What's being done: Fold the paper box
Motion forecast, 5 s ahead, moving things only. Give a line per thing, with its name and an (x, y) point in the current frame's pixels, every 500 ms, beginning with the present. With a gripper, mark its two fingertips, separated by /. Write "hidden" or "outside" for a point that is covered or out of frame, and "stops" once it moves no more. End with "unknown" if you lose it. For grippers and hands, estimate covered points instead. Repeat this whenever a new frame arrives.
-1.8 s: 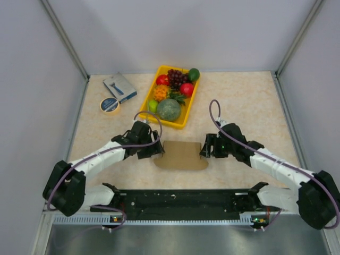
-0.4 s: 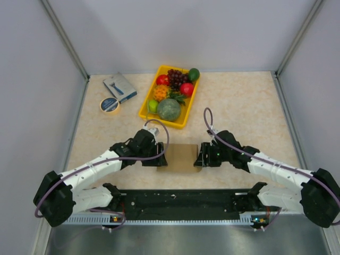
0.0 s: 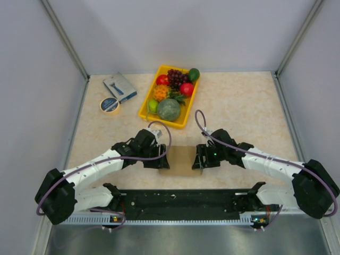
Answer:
robot's right gripper: (193, 168)/(202, 167) (198, 162)/(210, 159) (195, 165)/(204, 163) (194, 172)/(203, 171) (196, 174)/(204, 176) (197, 172)/(204, 173) (200, 169)/(206, 169) (197, 174)/(202, 176) (195, 173)/(198, 174) stops

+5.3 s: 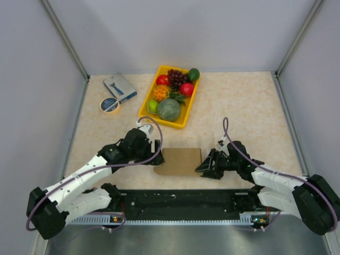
brown paper box: (181, 162) (181, 161) (181, 161) (181, 161) (181, 161) (180, 161) (179, 158) (179, 156) (180, 155) (179, 156) (178, 160)
robot's left gripper: (150, 160)/(164, 161) (153, 168)/(165, 169) (161, 171)/(172, 171) (156, 168)/(168, 169) (156, 158)/(169, 160) (159, 159)/(171, 159) (153, 163)/(166, 159) (155, 161)/(167, 156) (165, 155)/(171, 152) (163, 157)/(168, 152) (160, 165)/(165, 157)
robot's right gripper: (196, 169)/(200, 174) (195, 164)/(204, 166) (194, 165)/(203, 166) (194, 165)/(204, 165) (196, 160)/(206, 158) (195, 158)/(199, 158) (196, 157)/(197, 159) (198, 157)/(200, 158) (199, 157)/(201, 158) (187, 151)/(198, 142) (167, 176)/(175, 156)

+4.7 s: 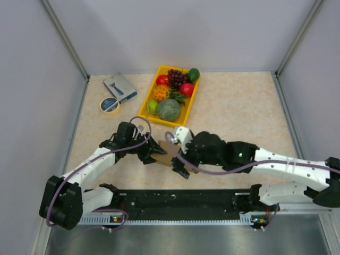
brown paper box: (178, 157) (178, 161) (179, 162) (181, 163) (188, 160) (191, 161) (193, 164) (193, 166) (193, 166) (192, 165) (191, 164)
robot's left gripper: (161, 160)/(166, 153) (161, 166)/(166, 158) (162, 166)/(166, 157) (154, 162)/(161, 149) (138, 142)/(150, 142) (161, 147)/(167, 154) (154, 138)/(160, 144) (164, 142)/(168, 149) (171, 146)/(174, 152) (174, 151)/(175, 152) (171, 150)/(171, 150)
robot's right gripper: (173, 168)/(182, 149) (168, 175)/(175, 156) (172, 173)/(177, 158) (179, 168)/(182, 159) (185, 165)/(187, 156) (187, 168)/(189, 160) (190, 170)/(191, 162) (189, 171)/(191, 162) (189, 171)/(191, 163) (189, 171)/(191, 162) (187, 167)/(196, 153)

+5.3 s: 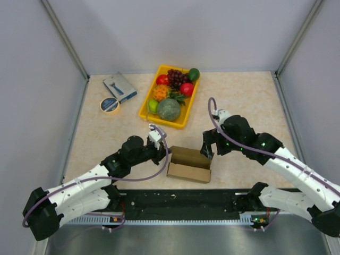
robot's left gripper: (171, 151)/(171, 151) (170, 150)/(170, 150) (169, 150)/(169, 150) (169, 152)/(169, 152) (170, 152)/(170, 152) (170, 154)/(170, 154) (170, 156)/(170, 156) (171, 157)/(171, 157) (171, 158)/(171, 158) (171, 159)/(171, 159) (174, 158)/(174, 158)
robot's right gripper: (201, 152)/(216, 146) (190, 179)/(196, 176) (185, 175)/(187, 175) (185, 170)/(187, 169) stops

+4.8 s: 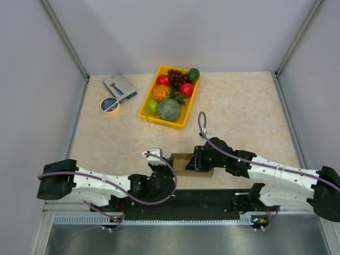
brown paper box: (192, 165) (194, 165) (195, 165) (195, 165) (195, 165) (195, 165) (195, 165) (195, 165) (191, 165) (187, 163) (186, 162)
robot's left gripper: (172, 159)/(172, 159) (174, 158)/(174, 158) (175, 159)/(175, 159) (175, 159)/(175, 159) (175, 159)/(175, 159) (175, 159)/(175, 159) (175, 160)/(175, 160) (174, 160)/(174, 160) (171, 160)/(171, 160) (164, 159)/(165, 159) (165, 159)/(165, 159)
robot's right gripper: (186, 168)/(189, 168) (194, 166)/(201, 166) (209, 162)/(221, 161) (217, 160)/(219, 159) (217, 160)/(217, 160) (216, 159)/(216, 159) (216, 158)/(216, 158) (216, 159)/(216, 159) (212, 159)/(212, 159) (204, 155)/(205, 154) (201, 155)/(209, 153)

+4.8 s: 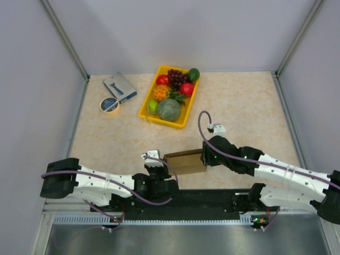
robot's left gripper: (165, 159)/(165, 159) (165, 159)/(165, 159) (166, 161)/(167, 161) (160, 171)/(178, 172) (150, 161)/(163, 163) (160, 161)/(168, 163) (162, 162)/(166, 163) (165, 163)/(165, 163) (166, 163)/(166, 163) stops

